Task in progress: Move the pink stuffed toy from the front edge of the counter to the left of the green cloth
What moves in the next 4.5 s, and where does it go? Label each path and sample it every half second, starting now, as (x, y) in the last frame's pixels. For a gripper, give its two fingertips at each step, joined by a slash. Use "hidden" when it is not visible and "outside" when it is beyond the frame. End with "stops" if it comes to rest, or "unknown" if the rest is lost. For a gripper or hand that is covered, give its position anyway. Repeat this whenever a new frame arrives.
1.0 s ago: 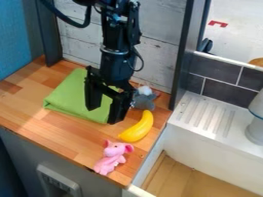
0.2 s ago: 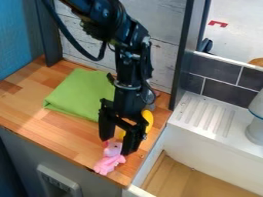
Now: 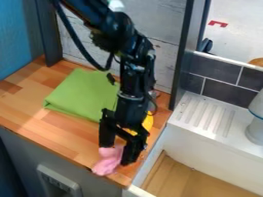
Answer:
pink stuffed toy: (110, 160) (96, 164) (83, 125) (40, 80) (1, 60) (6, 75) (21, 81) (31, 85) stops
black robot gripper: (106, 148)/(127, 164) (94, 162)/(108, 174) (81, 125)/(95, 134) (37, 81)/(51, 89) (0, 63)/(10, 69) (4, 75)/(17, 81) (17, 81)/(29, 87) (23, 80)/(42, 87) (27, 60)/(48, 72) (65, 70)/(85, 82)

